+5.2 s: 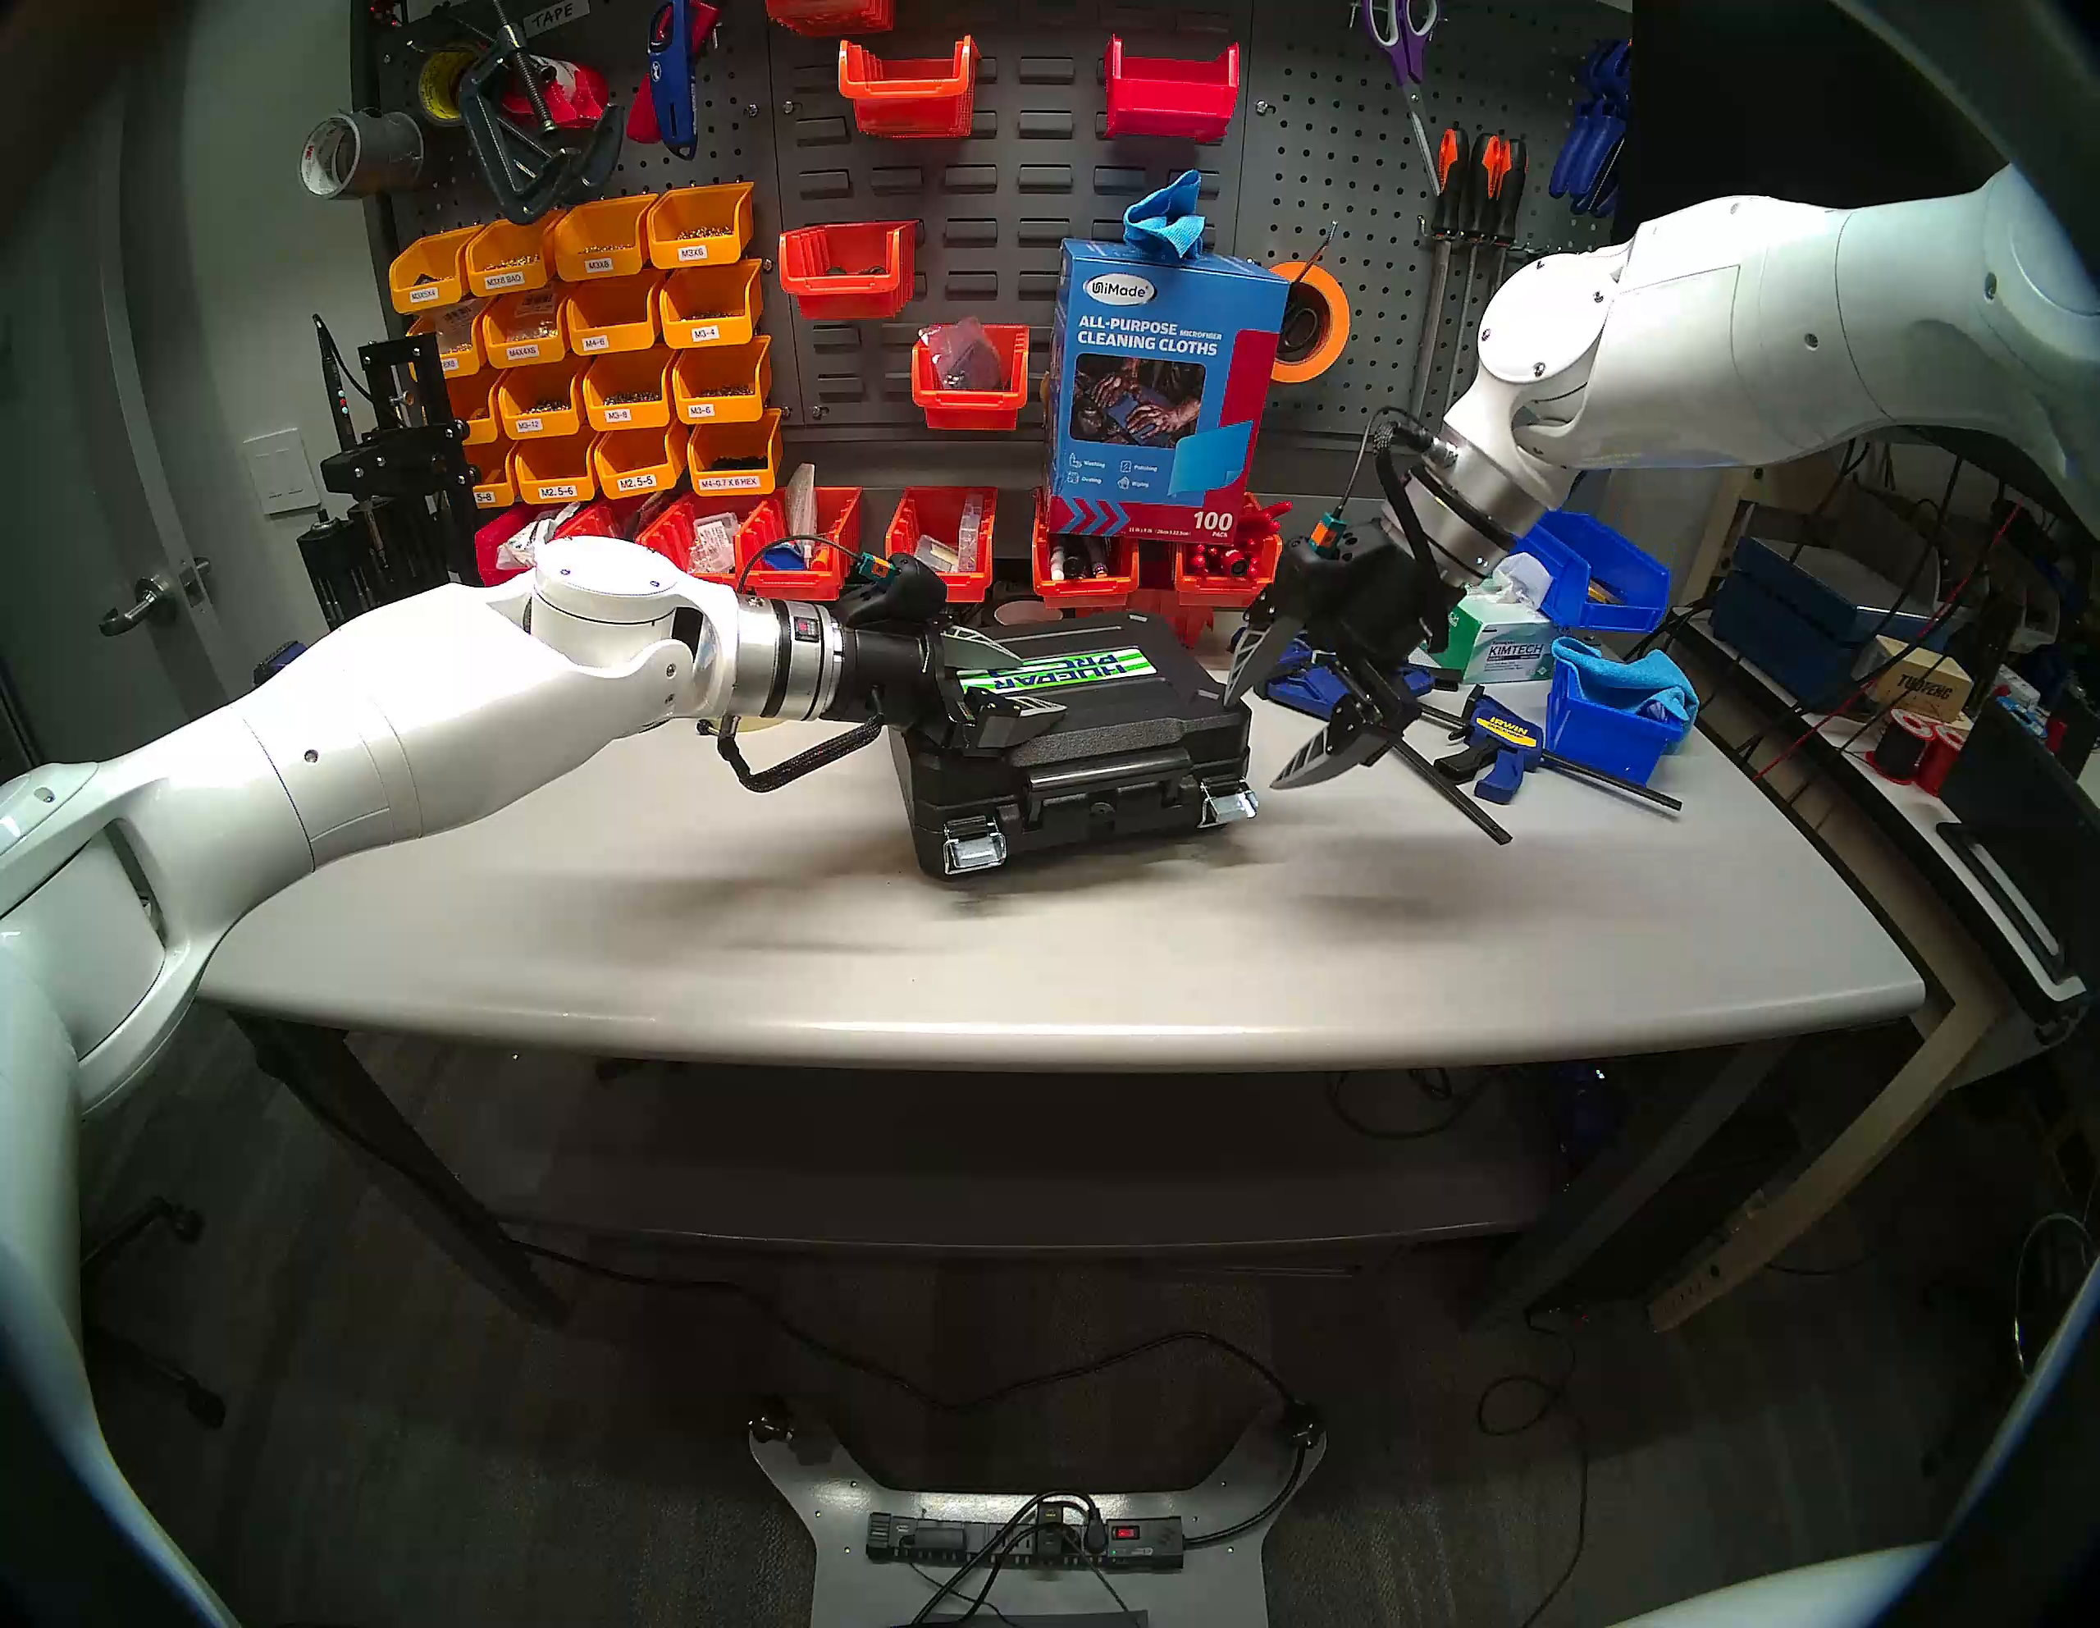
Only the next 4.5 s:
black tool box: (1066, 738) (1066, 738) (1066, 738) (1066, 739) (1059, 746) (1024, 763) stops
robot's left gripper: (978, 650)/(1017, 705) (978, 650)/(1017, 705) (978, 650)/(1017, 705) (978, 650)/(1017, 705) (973, 651)/(1010, 711) (912, 652)/(937, 723) (902, 631)/(924, 705) (922, 638)/(927, 731) (916, 676)/(905, 777) (945, 719)/(927, 821)
robot's right gripper: (1269, 671)/(1317, 749) (1275, 615)/(1313, 693) (1339, 584)/(1362, 659) (1373, 573)/(1388, 647) stops

